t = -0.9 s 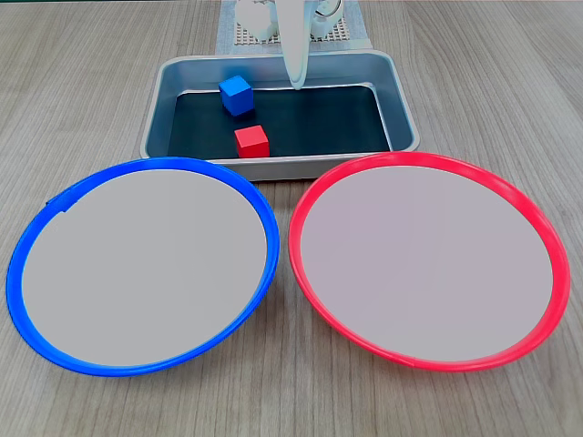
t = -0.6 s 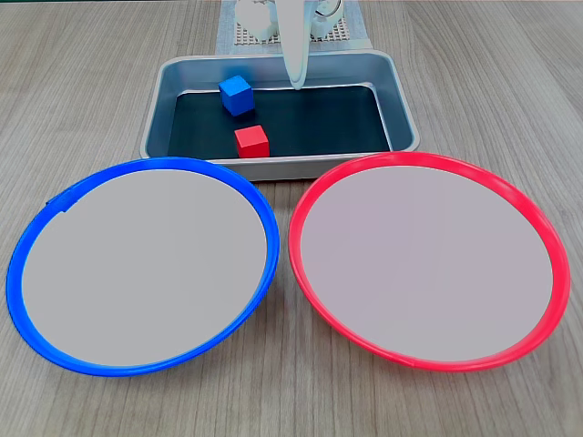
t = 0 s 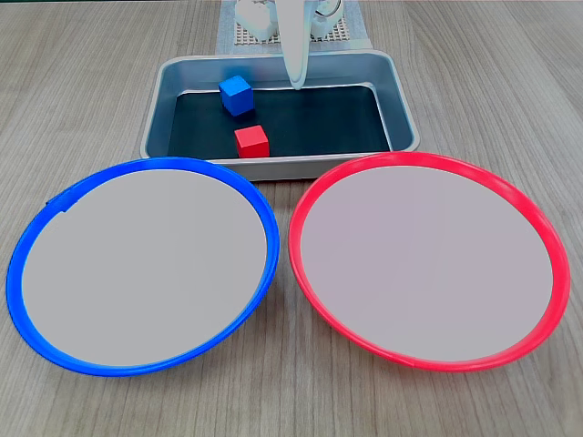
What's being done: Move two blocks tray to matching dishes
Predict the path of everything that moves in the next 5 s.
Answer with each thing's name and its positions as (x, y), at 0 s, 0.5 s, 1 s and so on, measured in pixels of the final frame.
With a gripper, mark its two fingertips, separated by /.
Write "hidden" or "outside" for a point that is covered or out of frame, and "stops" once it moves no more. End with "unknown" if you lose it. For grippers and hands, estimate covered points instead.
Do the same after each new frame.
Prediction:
red cube: (251, 143) (251, 143) (251, 143) (291, 104) (339, 119) (400, 214) (448, 290) stops
blue cube: (237, 96) (237, 96) (237, 96) (237, 96) (237, 96) (237, 96) (236, 96) (232, 98) (228, 101) (205, 174) (178, 266)
white robot gripper: (298, 88)/(296, 81) (237, 70)/(249, 67) (212, 128)/(271, 124) (263, 109)/(312, 106) (278, 91)/(315, 89) (239, 74)/(263, 71) (208, 64)/(223, 61) (207, 81)/(232, 78) (206, 99)/(241, 95) (179, 141)/(208, 138) (144, 188)/(166, 188)

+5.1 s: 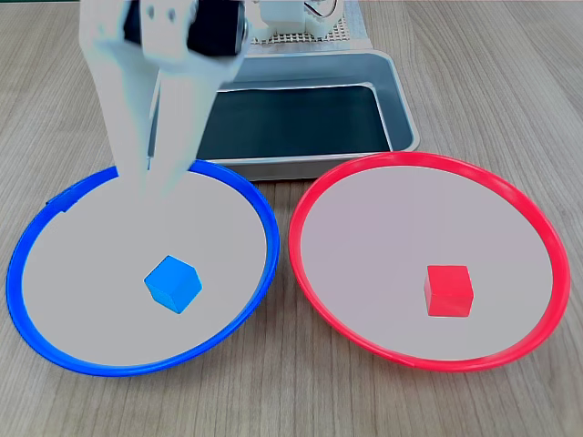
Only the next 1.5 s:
white robot gripper: (138, 198)/(158, 198) (286, 46)/(286, 40) (288, 85)/(287, 76) (289, 88)/(288, 80)

